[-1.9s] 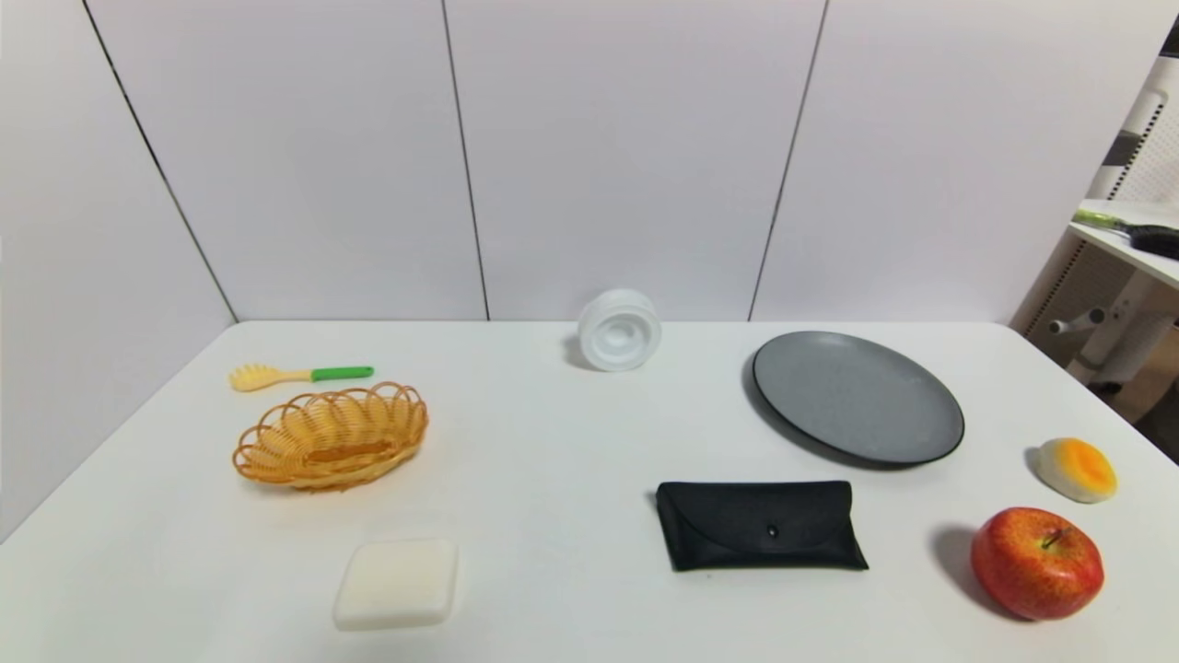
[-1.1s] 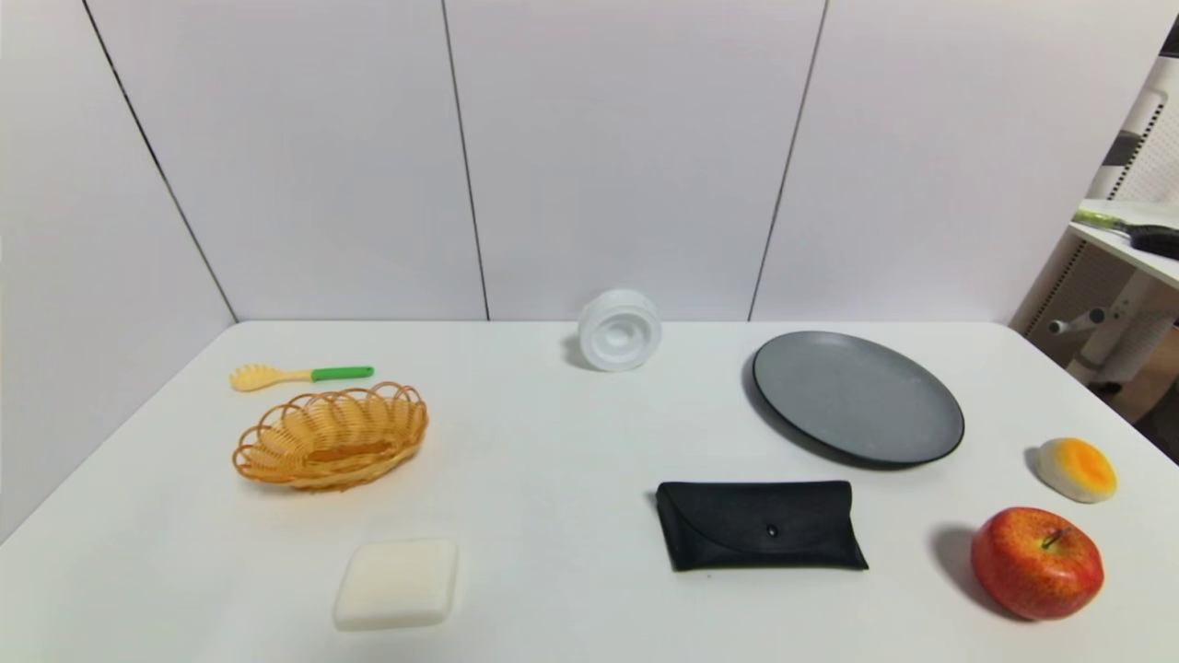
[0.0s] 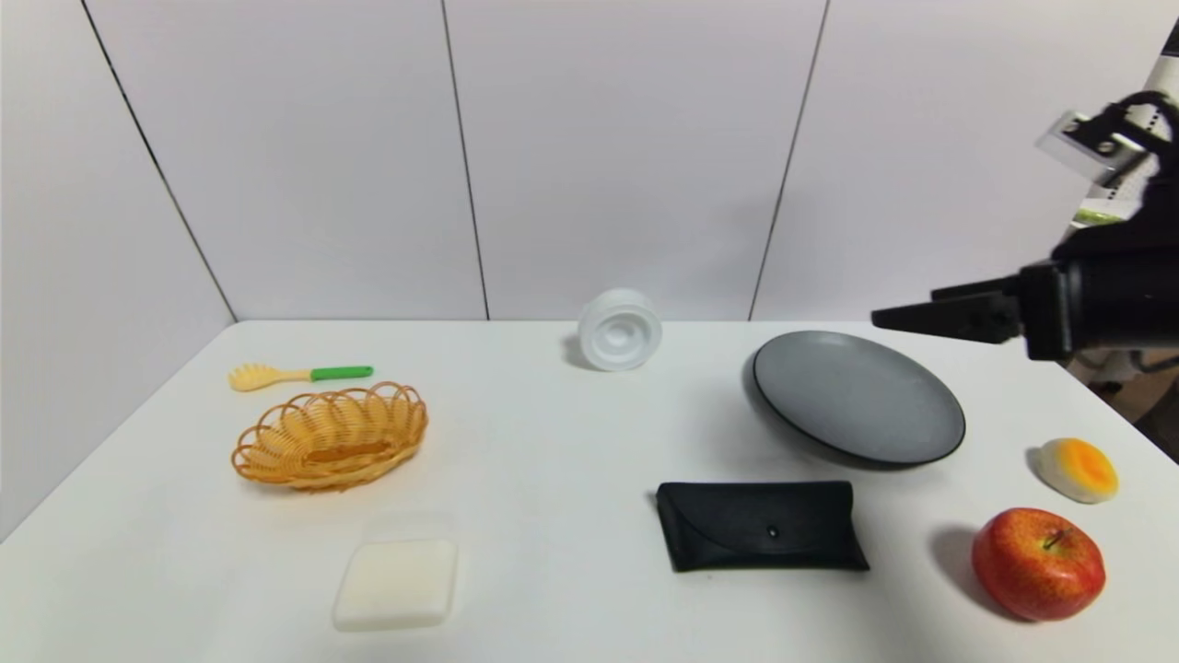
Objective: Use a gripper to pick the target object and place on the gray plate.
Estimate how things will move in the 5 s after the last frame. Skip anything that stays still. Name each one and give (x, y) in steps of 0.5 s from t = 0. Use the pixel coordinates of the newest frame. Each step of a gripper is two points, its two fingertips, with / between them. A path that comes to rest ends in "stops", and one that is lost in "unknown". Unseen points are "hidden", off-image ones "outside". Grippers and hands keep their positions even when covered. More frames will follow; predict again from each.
robot's right gripper: (869, 321)/(923, 298) (727, 303)/(751, 269) (683, 306)/(699, 266) (665, 317)/(677, 275) (647, 330)/(660, 289) (637, 337)/(650, 297) (616, 351)/(629, 309) (603, 360)/(616, 317) (603, 359)/(613, 323) (606, 347)/(610, 333) (612, 336)/(616, 322)

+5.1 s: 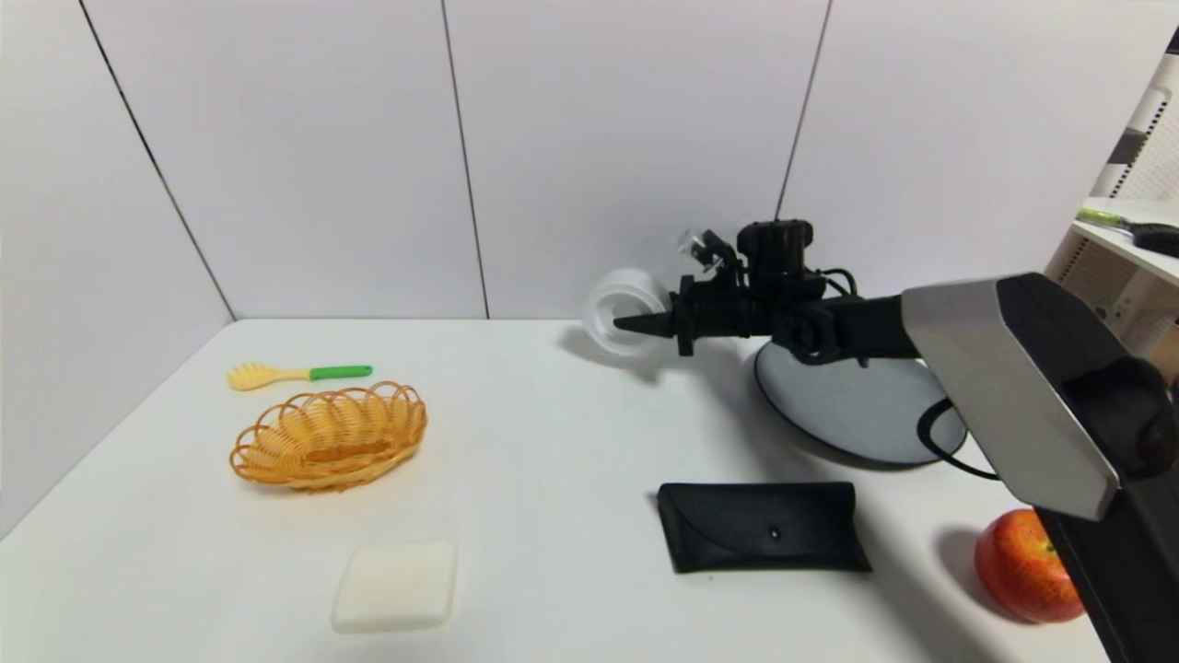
translucent white round container: (628, 311) (708, 258) (851, 265) (882, 313) (868, 346) (861, 359) (866, 359) (870, 360) (874, 363) (884, 368) (898, 376)
robot's right gripper: (618, 320)/(623, 307) (694, 261)/(699, 251) (832, 274)/(838, 265) (868, 321)/(874, 310) (848, 365)/(854, 352) (839, 379)/(847, 360) (844, 378)/(858, 348) (933, 354)/(950, 322) (1085, 359)/(1126, 327) (1143, 473)/outside (1167, 628)/outside

